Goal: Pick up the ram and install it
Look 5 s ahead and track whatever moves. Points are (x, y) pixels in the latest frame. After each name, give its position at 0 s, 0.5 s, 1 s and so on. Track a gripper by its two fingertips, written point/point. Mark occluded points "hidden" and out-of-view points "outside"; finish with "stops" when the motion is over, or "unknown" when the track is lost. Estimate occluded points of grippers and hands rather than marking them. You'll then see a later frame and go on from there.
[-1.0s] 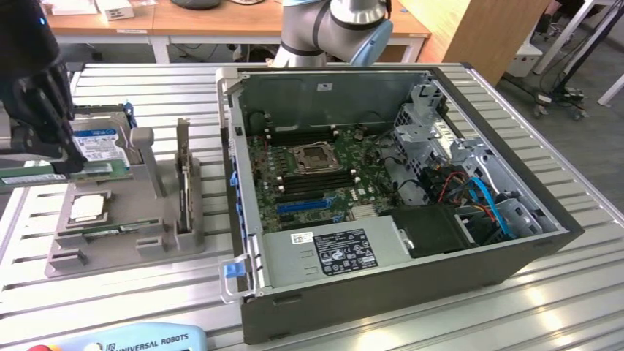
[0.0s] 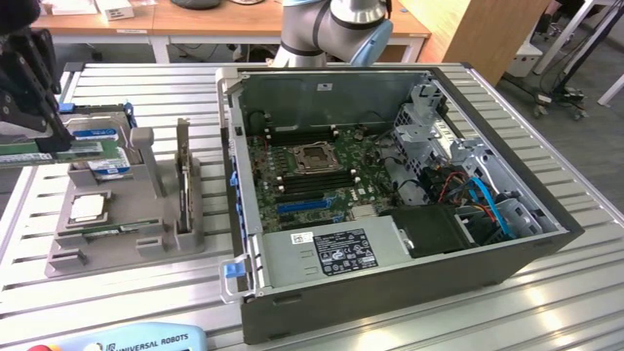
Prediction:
green RAM stick: (40, 153) (32, 144) (30, 139) (30, 137) (32, 137) (33, 137) (34, 137) (36, 137) (40, 137) (51, 137) (62, 136)
black robot gripper: (53, 151)/(54, 145) (47, 142)/(48, 137) (45, 137)/(46, 132) (45, 136)/(46, 130) (47, 136)/(48, 130) (48, 136)/(49, 130) (48, 136)/(49, 130) (51, 135)/(52, 129) (57, 134)/(58, 129) (66, 134)/(67, 128) (78, 133)/(79, 127)

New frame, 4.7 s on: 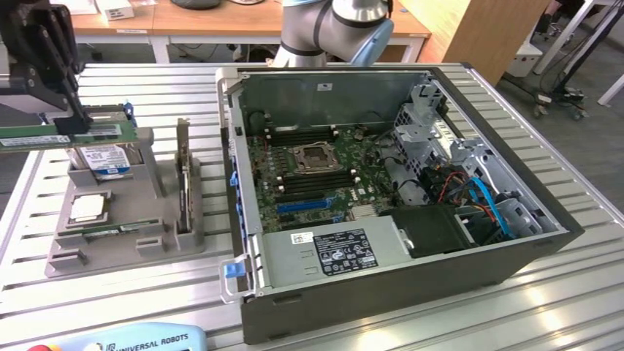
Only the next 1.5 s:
green RAM stick: (56, 137) (66, 136) (75, 136) (83, 136)
black robot gripper: (72, 134)/(73, 128) (83, 133)/(84, 127) (92, 132)/(93, 126) (101, 132)/(102, 126)

